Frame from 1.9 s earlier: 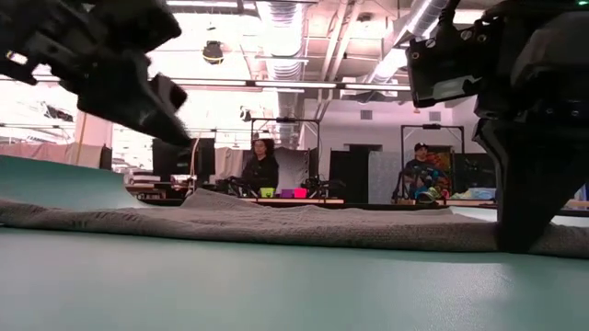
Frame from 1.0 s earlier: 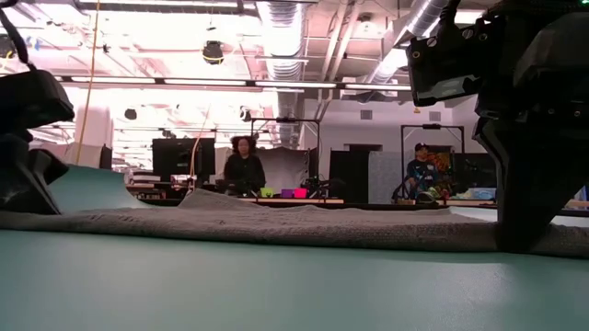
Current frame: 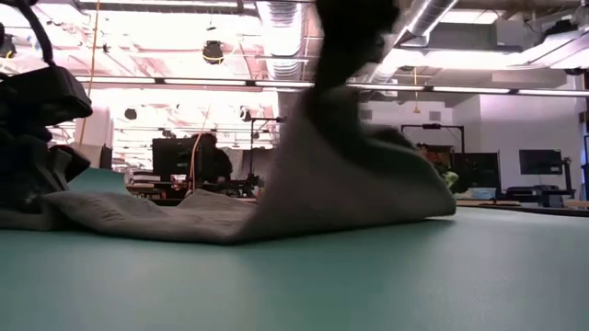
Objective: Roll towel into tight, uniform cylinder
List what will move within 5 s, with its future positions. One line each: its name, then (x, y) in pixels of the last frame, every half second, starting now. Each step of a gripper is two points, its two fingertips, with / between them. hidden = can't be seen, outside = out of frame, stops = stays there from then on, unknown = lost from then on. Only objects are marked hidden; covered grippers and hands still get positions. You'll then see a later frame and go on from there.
grey towel: (262, 191) (224, 177) (242, 188) (251, 190) (257, 189) (263, 189) (267, 189) (267, 188) (267, 187) (263, 184) (254, 176)
left gripper: (39, 212)/(50, 207) (43, 207)/(54, 202) (94, 130)/(102, 125) (193, 183)/(200, 178) (238, 210)/(245, 205) (268, 222)/(275, 217) (264, 220)/(271, 215) (207, 196)/(214, 191) (150, 173)/(157, 168) (116, 177)/(123, 171) (116, 223)/(126, 216)
right gripper: (315, 112)/(322, 109) (223, 70)/(230, 69) (269, 77)/(277, 76) (295, 77)/(303, 76) (296, 64)/(304, 63) (294, 49)/(302, 48) (292, 39)/(300, 37) (289, 35)/(297, 33) (287, 32)/(295, 30) (273, 25)/(281, 23) (241, 13)/(250, 12)

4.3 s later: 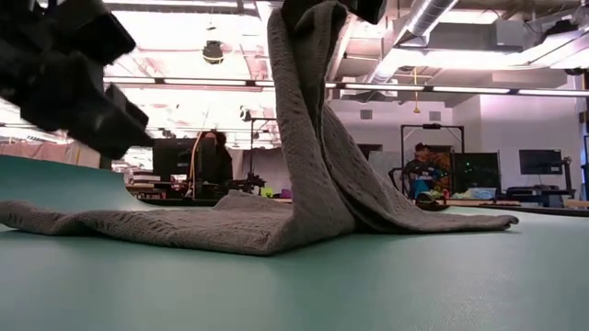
grey towel: (267, 187) (258, 179) (247, 172) (232, 175) (220, 185) (219, 188) (214, 190) (210, 193) (206, 196) stops
left gripper: (116, 159)/(122, 154) (116, 204)/(125, 198) (118, 232)/(131, 224) (121, 234)/(139, 222) (121, 234)/(138, 222) (121, 234)/(137, 222) (109, 196)/(121, 188) (98, 158)/(106, 153) (81, 193)/(91, 187) (69, 221)/(80, 216) (70, 226)/(81, 220)
right gripper: (285, 29)/(294, 28) (254, 18)/(263, 17) (221, 10)/(230, 10) (170, 26)/(178, 28) (126, 53)/(132, 58) (133, 60)/(139, 64) (118, 69)/(125, 74) (104, 78)/(110, 83) (108, 80)/(115, 84) (113, 79)/(120, 84) (121, 73)/(127, 78)

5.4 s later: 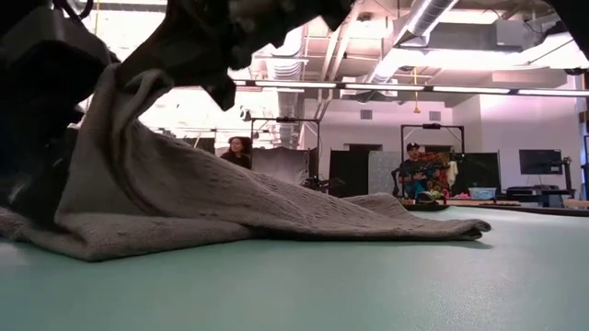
grey towel: (201, 200) (193, 203) (189, 205) (182, 206) (175, 206) (175, 206) (175, 207) (173, 210) (171, 215) (169, 212) (164, 211)
left gripper: (67, 234)/(79, 228) (61, 241)/(75, 233) (44, 178)/(57, 172) (61, 131)/(74, 125) (81, 93)/(87, 89) (75, 63)/(82, 60) (54, 22)/(61, 19) (55, 25)/(63, 21) (55, 30)/(62, 26) (53, 41)/(61, 36) (52, 62)/(61, 57)
right gripper: (117, 79)/(123, 84) (86, 105)/(92, 110) (84, 110)/(90, 116) (64, 95)/(77, 126) (219, 119)/(231, 105) (441, 163)/(473, 154) (421, 186)/(442, 194) (409, 229)/(433, 225) (387, 209)/(395, 205) (315, 153)/(321, 154) (302, 153)/(309, 154)

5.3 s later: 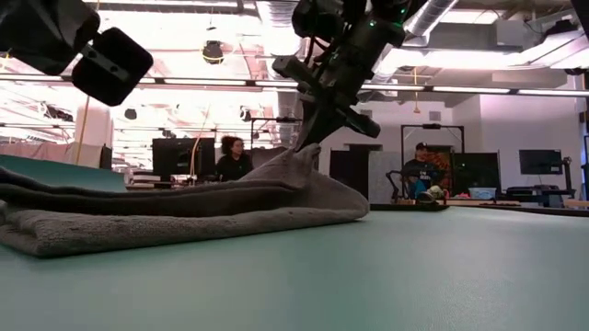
grey towel: (161, 210) (153, 211) (152, 213) (152, 213) (153, 212) (153, 212) (153, 212) (150, 209) (143, 204) (127, 203) (123, 204)
left gripper: (52, 74)/(61, 70) (104, 128)/(114, 120) (98, 116)/(107, 110) (63, 95)/(72, 90) (17, 74)/(26, 68) (44, 145)/(50, 140) (50, 179)/(25, 168) (32, 182)/(18, 175) (50, 155)/(42, 154) (7, 152)/(1, 151) outside
right gripper: (294, 153)/(301, 154) (268, 169)/(274, 171) (269, 169)/(282, 171) (272, 143)/(287, 149) (280, 107)/(291, 119) (288, 112)/(298, 124) (290, 115)/(301, 126) (299, 116)/(309, 128) (300, 117)/(310, 128) (302, 113)/(306, 126) (305, 161)/(310, 170)

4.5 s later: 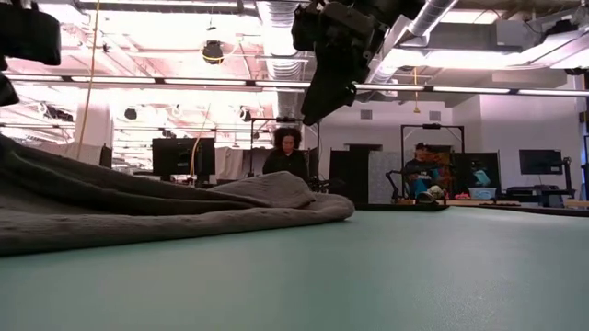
left gripper: (7, 152)/(1, 151) outside outside outside outside outside outside (59, 136)/(67, 130) (60, 168)/(68, 162) (60, 199)/(68, 195) (61, 231)/(69, 228)
right gripper: (302, 113)/(306, 126) (305, 161)/(310, 170) (306, 180)/(311, 188) (297, 208)/(303, 213) (292, 204)/(297, 211) (292, 204)/(297, 211) (292, 204)/(297, 211) (292, 204)/(297, 211) (296, 190)/(302, 198) (300, 177)/(306, 185) (305, 163)/(310, 172)

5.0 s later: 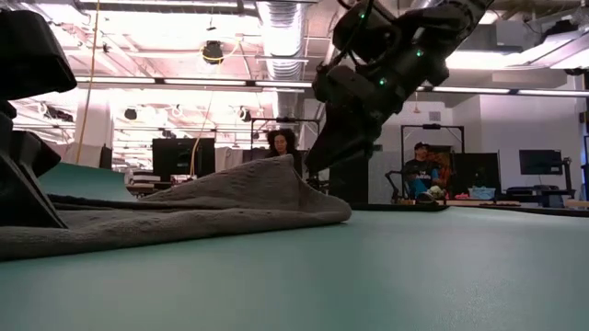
right gripper: (305, 163)/(310, 172) (298, 188)/(305, 197) (291, 180)/(297, 189) (280, 188)/(296, 195) (272, 176)/(285, 183) (264, 165)/(274, 172) (257, 154)/(263, 160) (255, 114)/(262, 135) (263, 135)/(272, 143) (267, 184)/(276, 188) (241, 186)/(250, 191)

